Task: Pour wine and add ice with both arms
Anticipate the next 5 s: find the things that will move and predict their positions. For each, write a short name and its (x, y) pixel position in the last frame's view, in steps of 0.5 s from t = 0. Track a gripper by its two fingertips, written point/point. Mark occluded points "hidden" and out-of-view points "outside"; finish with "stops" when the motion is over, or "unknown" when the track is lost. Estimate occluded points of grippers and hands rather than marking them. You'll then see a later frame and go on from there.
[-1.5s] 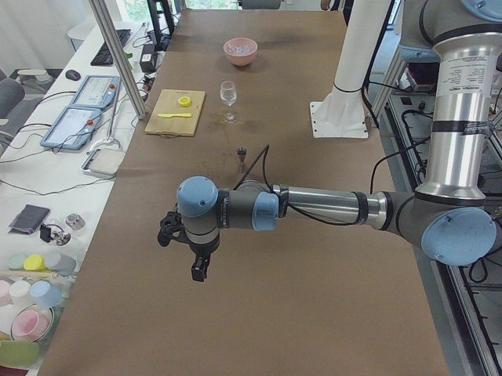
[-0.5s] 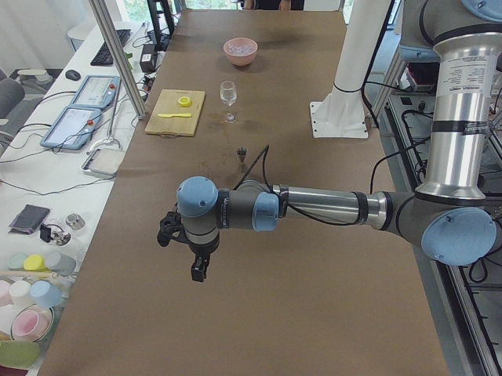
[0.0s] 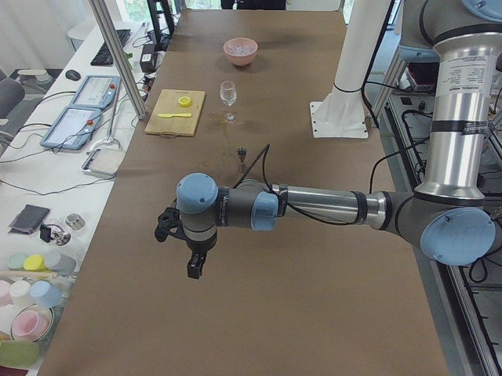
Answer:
robot's left gripper: (198, 273)/(209, 245) (186, 263)/(199, 236) (185, 260)/(199, 234) (188, 255)/(202, 229) (199, 197)/(206, 175) (224, 160)/(226, 143) (243, 147)/(242, 132) (256, 149)/(253, 135) (262, 153)/(257, 139) (260, 157)/(254, 143) (257, 162)/(250, 148)

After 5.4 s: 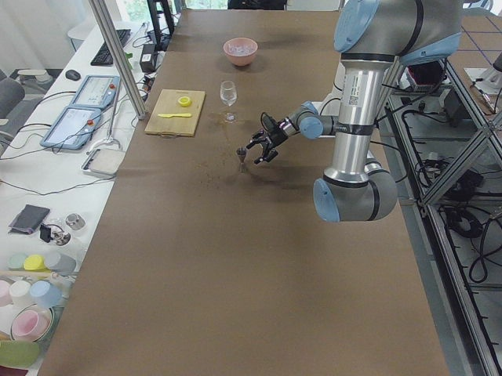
steel jigger: (242, 159) (242, 159) (242, 159) (242, 159) (242, 159) (242, 159) (241, 158) (237, 137) (233, 121) (228, 104) (230, 99)
robot's left gripper: (254, 163)/(247, 149) (252, 165)/(245, 152) (251, 167)/(244, 154) (247, 169)/(240, 156) (242, 168)/(236, 157) (240, 169)/(235, 159) (236, 165)/(235, 161) (232, 147)/(231, 143) (227, 123)/(226, 119) (222, 107)/(222, 103) (219, 102)/(220, 98)

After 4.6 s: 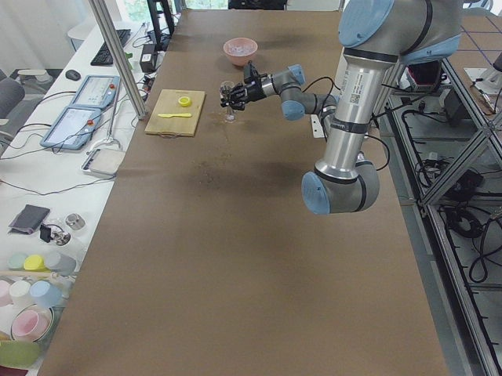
steel jigger: (227, 101) (231, 98) (234, 95) (237, 92) (237, 89) (237, 87) (235, 85) (233, 84) (232, 84) stops
robot's left gripper: (221, 106)/(221, 102) (220, 101)/(221, 97) (228, 100)/(230, 97) (232, 98)/(234, 96) (232, 95)/(234, 93) (233, 93)/(235, 91) (232, 91)/(235, 90) (227, 90)/(231, 90) stops

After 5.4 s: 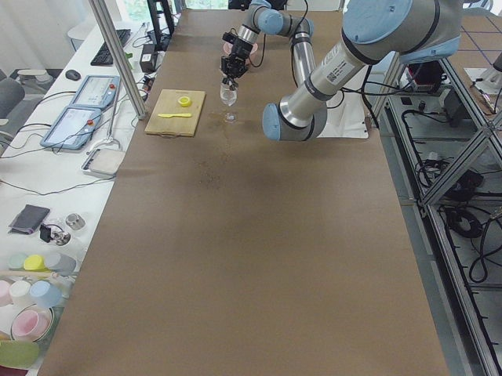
steel jigger: (228, 78) (226, 76) (223, 80) (219, 93) (215, 107) (209, 123) (202, 141) (195, 158) (193, 169) (194, 176) (200, 176)
robot's left gripper: (224, 85)/(228, 86) (221, 82)/(225, 83) (221, 82)/(225, 84) (221, 88)/(224, 90) (210, 107)/(214, 108) (207, 137)/(210, 137) (199, 151)/(201, 148) (189, 164)/(190, 160) (185, 180)/(186, 176) (191, 182)/(192, 178) (198, 182)/(199, 177)

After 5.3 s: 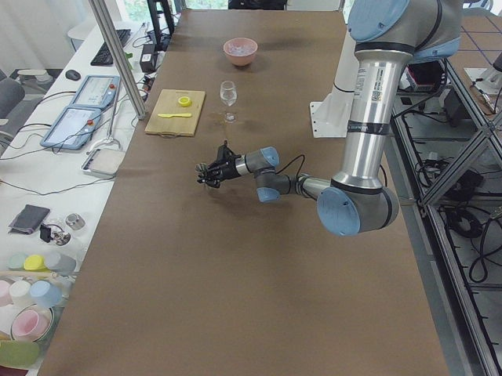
robot's left gripper: (198, 181)/(199, 177) (199, 181)/(199, 177) (199, 181)/(200, 174) (199, 182)/(201, 172) (203, 189)/(206, 173) (211, 187)/(215, 171) (225, 185)/(229, 169) (242, 175)/(247, 159) (241, 182)/(245, 164) (221, 185)/(226, 166) (204, 185)/(211, 167)
robot's right gripper: (243, 10)/(244, 6) (243, 11)/(244, 6) (243, 11)/(244, 6) (243, 11)/(244, 6) (243, 11)/(244, 6) (243, 11)/(244, 6) (243, 11)/(244, 6) (242, 10)/(243, 5) (244, 15)/(242, 9) (246, 30)/(242, 23) (244, 42)/(242, 33)

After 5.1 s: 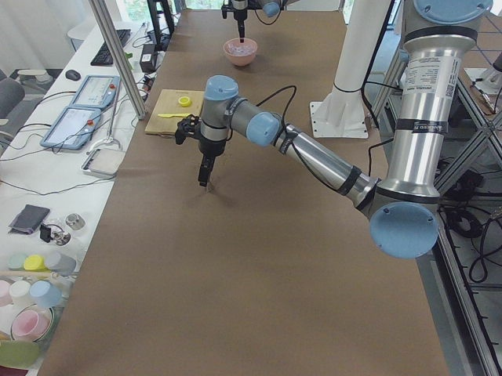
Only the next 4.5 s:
robot's right gripper: (243, 44)/(241, 35) (238, 48)/(238, 39) (236, 51)/(237, 42) (237, 52)/(238, 44) (238, 53)/(239, 46) (239, 54)/(240, 47) (240, 54)/(241, 47) (240, 53)/(240, 49) (237, 50)/(237, 47) (230, 42)/(230, 40)

